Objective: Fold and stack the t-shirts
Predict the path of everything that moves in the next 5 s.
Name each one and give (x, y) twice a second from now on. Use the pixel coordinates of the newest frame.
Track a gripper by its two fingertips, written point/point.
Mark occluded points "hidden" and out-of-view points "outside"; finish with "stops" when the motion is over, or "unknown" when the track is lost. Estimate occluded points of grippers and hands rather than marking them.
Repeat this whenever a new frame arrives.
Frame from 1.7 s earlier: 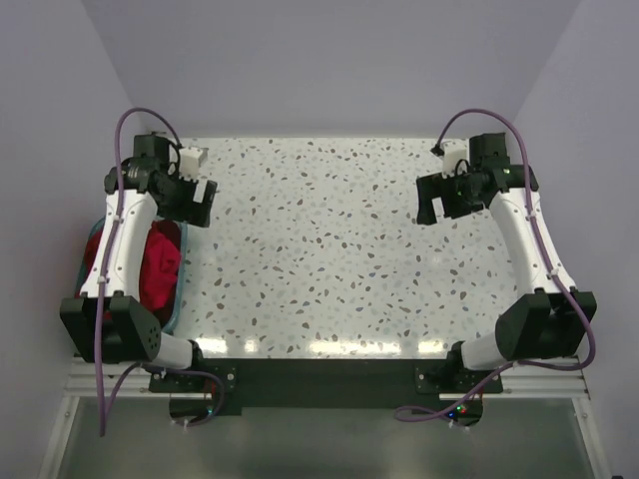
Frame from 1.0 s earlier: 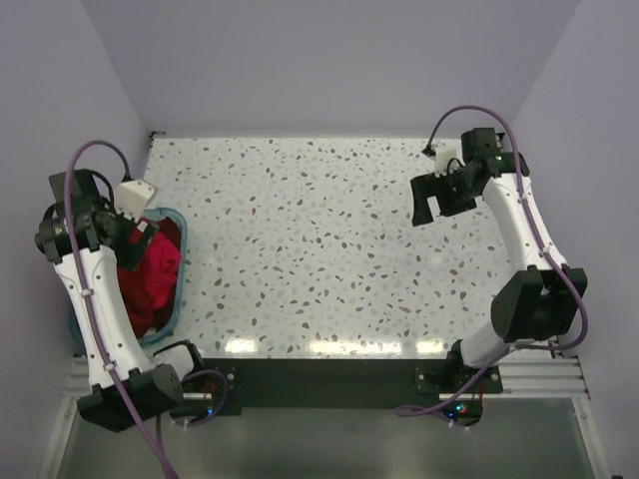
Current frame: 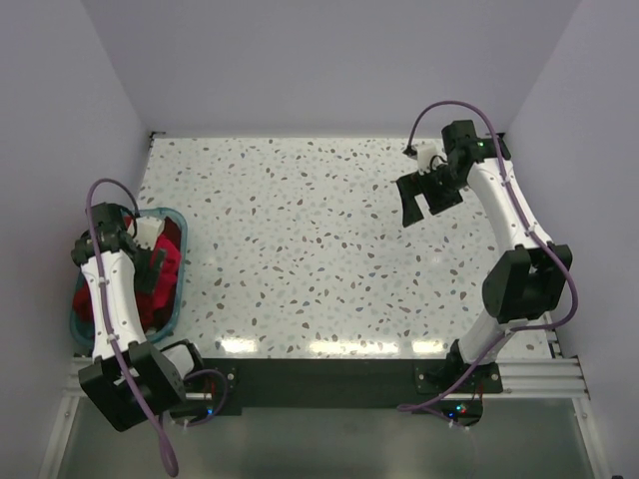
dark red t-shirt: (135, 267) (135, 267) (139, 233) (210, 157) (318, 151) (341, 202) (337, 232) (337, 232) (334, 243) (337, 249) (339, 249)
robot's left gripper: (118, 285)/(148, 292) (124, 285)/(129, 286) (97, 221)/(97, 221) (199, 67)/(199, 67) (287, 26)/(287, 26) (199, 169)/(230, 173) (254, 237)/(271, 252) (256, 244)/(275, 257) (243, 222)/(261, 229) (247, 202)/(265, 215) (278, 283)/(281, 309)
robot's right gripper: (404, 225)/(430, 213) (404, 225)/(430, 213) (404, 225)/(430, 213) (405, 219)/(432, 208) (437, 203)/(467, 199) (436, 225)/(465, 219) (414, 247)/(438, 237) (419, 245)/(437, 237) (417, 275)/(418, 274) (415, 267)/(424, 257) (432, 274)/(442, 258)

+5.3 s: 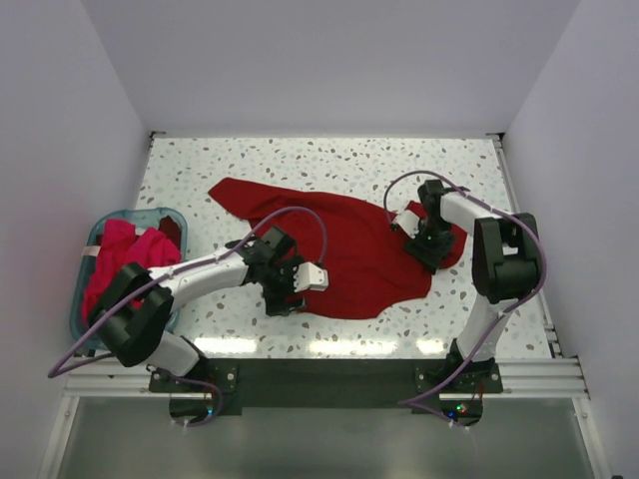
dark red t-shirt: (339, 249) (342, 247) (357, 155) (360, 126) (339, 234) (344, 237) (347, 233) (352, 227) (370, 209) (404, 154) (441, 54)
robot's left gripper: (287, 286)/(288, 313) (281, 283)/(281, 283) (272, 72)/(272, 72) (269, 98)/(269, 98) (263, 228)/(270, 253) (302, 279)/(300, 298) (320, 295)/(319, 301) (304, 231)/(304, 231) (258, 155)/(258, 155) (291, 46)/(291, 46) outside
robot's right gripper: (432, 273)/(441, 259) (441, 265)/(441, 265) (466, 108)/(467, 108) (481, 98)/(482, 98) (435, 249)/(435, 249) (435, 253)/(435, 253) (436, 254)/(436, 254) (443, 230)/(444, 230) (487, 150)/(487, 150) (503, 70)/(504, 70) outside

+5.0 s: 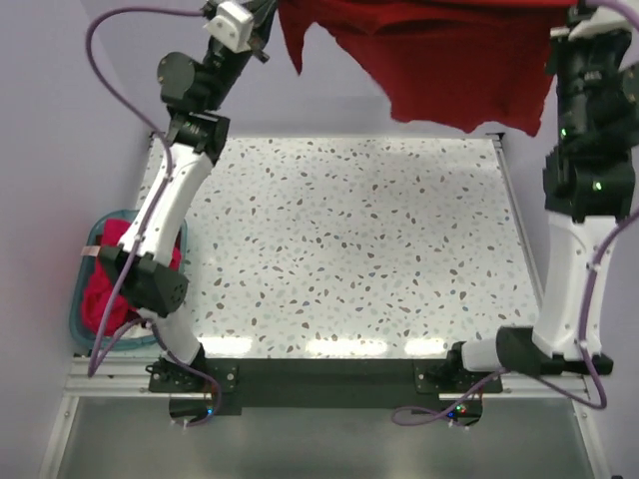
dark red t-shirt: (441, 52) (386, 198) (387, 198) (386, 201) (371, 232) (368, 236) (350, 238) (337, 237) (337, 237) (345, 223) (346, 221)
robot's left gripper: outside (251, 182)/(262, 205) (278, 192)/(288, 214) (288, 211)/(301, 223) (254, 220)/(268, 224) (280, 257)/(289, 263) (252, 243)/(261, 248) (244, 203)/(259, 213) (254, 200)/(267, 209) (260, 174)/(274, 182) (298, 207)/(309, 227)
robot's right gripper: outside (434, 249)/(460, 216) (426, 218)/(435, 210) (416, 257)/(420, 253) (330, 296)/(331, 291) (409, 235)/(412, 232) (424, 287)/(426, 285) (407, 231)/(411, 227) (409, 213)/(413, 210) (414, 194)/(419, 191) (410, 192)/(422, 187)

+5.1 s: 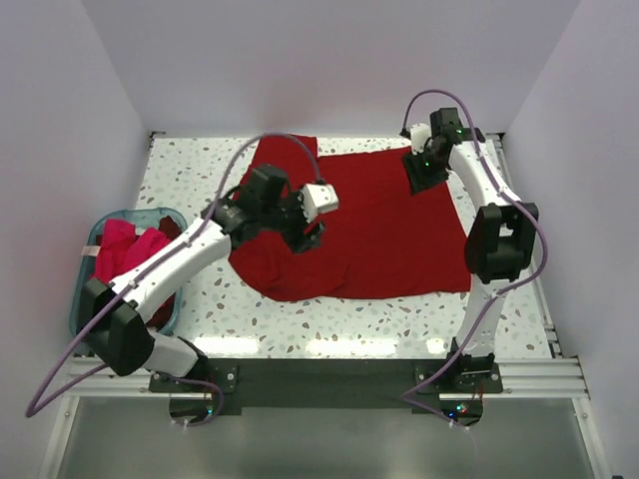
dark red t-shirt: (346, 221) (346, 221) (346, 221) (346, 221) (346, 222) (345, 230) (345, 232) (345, 232) (341, 234) (341, 239) (339, 247)
robot's left gripper: (312, 223)/(320, 244) (328, 268)/(336, 285) (337, 269)/(346, 287) (340, 275)/(340, 276) (324, 282)/(324, 282) (273, 340)/(265, 351) (268, 293)/(268, 301) (251, 292)/(252, 296) (245, 267)/(249, 280) (245, 271)/(250, 282) (248, 287)/(251, 303)
robot's right gripper: (412, 194)/(424, 189) (431, 233)/(441, 230) (436, 234)/(446, 231) (436, 235)/(447, 232) (439, 235)/(449, 232) (441, 242)/(451, 239) (446, 254)/(454, 251) (454, 273)/(460, 269) (451, 263)/(457, 260) (453, 283)/(458, 280) (451, 287)/(459, 281)

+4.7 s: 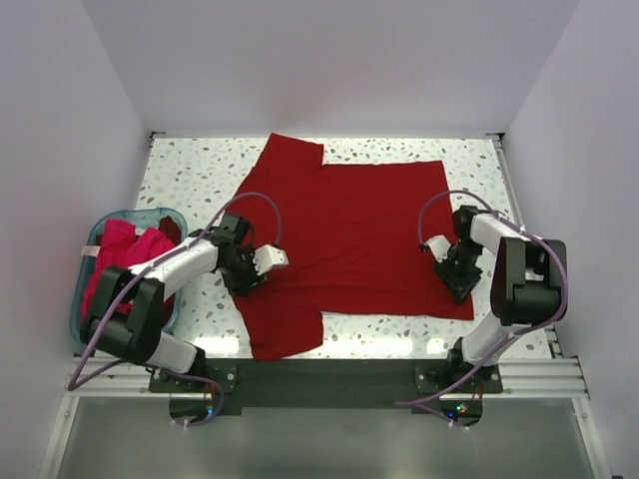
dark red t-shirt: (341, 244) (337, 249) (335, 251) (335, 251) (335, 251) (335, 251) (335, 251) (335, 250) (335, 247) (336, 247) (336, 256)
robot's left gripper: (243, 284)/(246, 295) (267, 188)/(279, 209) (250, 134)/(272, 142) (247, 135)/(270, 142) (246, 140)/(269, 146) (247, 140)/(269, 148) (248, 148)/(267, 156) (265, 151)/(266, 151) (266, 137)/(266, 137) (261, 136)/(261, 136) (252, 162)/(252, 162)
robot's right gripper: (456, 302)/(461, 299) (440, 196)/(451, 191) (424, 158)/(439, 157) (425, 154)/(439, 153) (424, 161)/(435, 159) (426, 161)/(426, 161) (425, 161)/(425, 161) (425, 161)/(426, 161) (426, 160)/(426, 159) (437, 150)/(437, 150) (440, 167)/(440, 167)

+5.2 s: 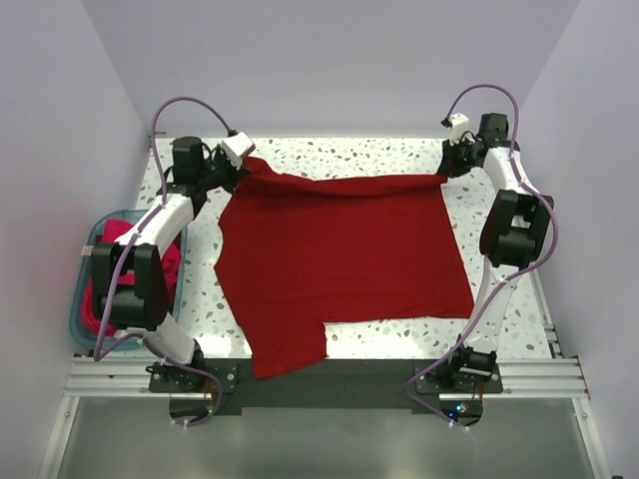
robot's left gripper: (249, 171)/(249, 171) (250, 215)/(250, 215) (252, 230)/(252, 230) (248, 211)/(248, 211) (248, 235)/(252, 242) (250, 197)/(260, 213) (266, 215)/(275, 227) (264, 214)/(274, 227) (269, 221)/(273, 226) (269, 217)/(274, 225) (277, 206)/(282, 215)
robot's right gripper: (439, 172)/(439, 172) (440, 185)/(440, 185) (439, 197)/(439, 197) (441, 199)/(441, 199) (441, 209)/(445, 207) (441, 198)/(450, 191) (430, 217)/(436, 210) (434, 222)/(437, 217) (434, 223)/(437, 218) (433, 224)/(437, 219) (432, 224)/(434, 222)

